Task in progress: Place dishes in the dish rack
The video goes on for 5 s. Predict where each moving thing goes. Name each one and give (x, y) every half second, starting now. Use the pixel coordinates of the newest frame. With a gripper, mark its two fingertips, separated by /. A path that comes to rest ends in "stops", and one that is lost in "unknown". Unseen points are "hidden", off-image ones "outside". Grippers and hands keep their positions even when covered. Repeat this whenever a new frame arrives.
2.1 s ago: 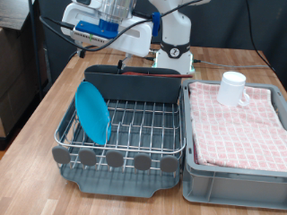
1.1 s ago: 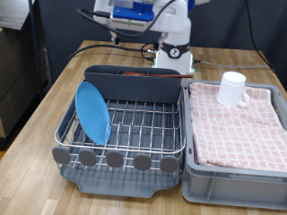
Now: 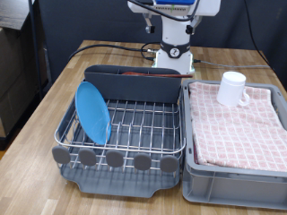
gripper: (151, 34)/(184, 35) (176, 26)/(208, 24) (193, 24)/(223, 22) (201, 21)/(230, 20) (218, 14)/(247, 11) (234, 18)/(262, 15) (239, 15)/(265, 14) (259, 13)/(283, 13) (268, 34)/outside (269, 58)/(285, 54) (267, 64)/(283, 60)

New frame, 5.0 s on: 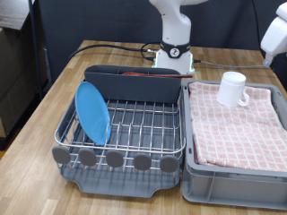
white mug: (232, 89) (232, 89) (232, 89) (232, 89) (232, 89) (232, 89) (232, 89) (233, 89) (235, 89) (240, 86) (248, 81)
gripper: (267, 64)/(283, 60) (264, 74)/(280, 68) (262, 84)/(277, 78) (258, 94)/(272, 86) (251, 98)/(265, 91) (246, 102)/(260, 94) (243, 101)/(255, 94) (247, 98)/(250, 96) (249, 97)/(250, 97) (255, 95)/(256, 94) (263, 89)/(264, 88)

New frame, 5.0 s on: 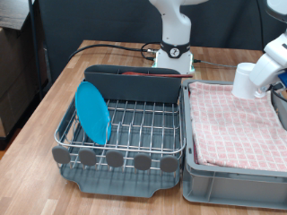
white mug: (248, 81) (248, 82) (243, 81) (235, 79) (221, 80) (207, 83) (192, 90) (180, 98) (178, 105) (174, 117) (173, 135)
gripper: (263, 89)/(264, 88) (264, 90)/(265, 89) (255, 90)/(257, 90) (248, 86)/(250, 86) (240, 88)/(242, 88) (215, 86)/(218, 87) (194, 85)/(197, 86) (189, 107)/(193, 107) (187, 109)/(191, 110) (179, 122)/(182, 122) (177, 140)/(180, 140)

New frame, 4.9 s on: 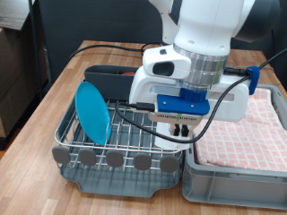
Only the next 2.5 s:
white mug: (173, 131) (175, 148) (173, 160) (170, 168) (168, 177) (168, 176)
gripper: (177, 136)/(180, 137) (178, 155)/(182, 155) (179, 167)/(183, 168) (177, 174)/(181, 174) (173, 166)/(201, 165) (169, 146)/(212, 145)

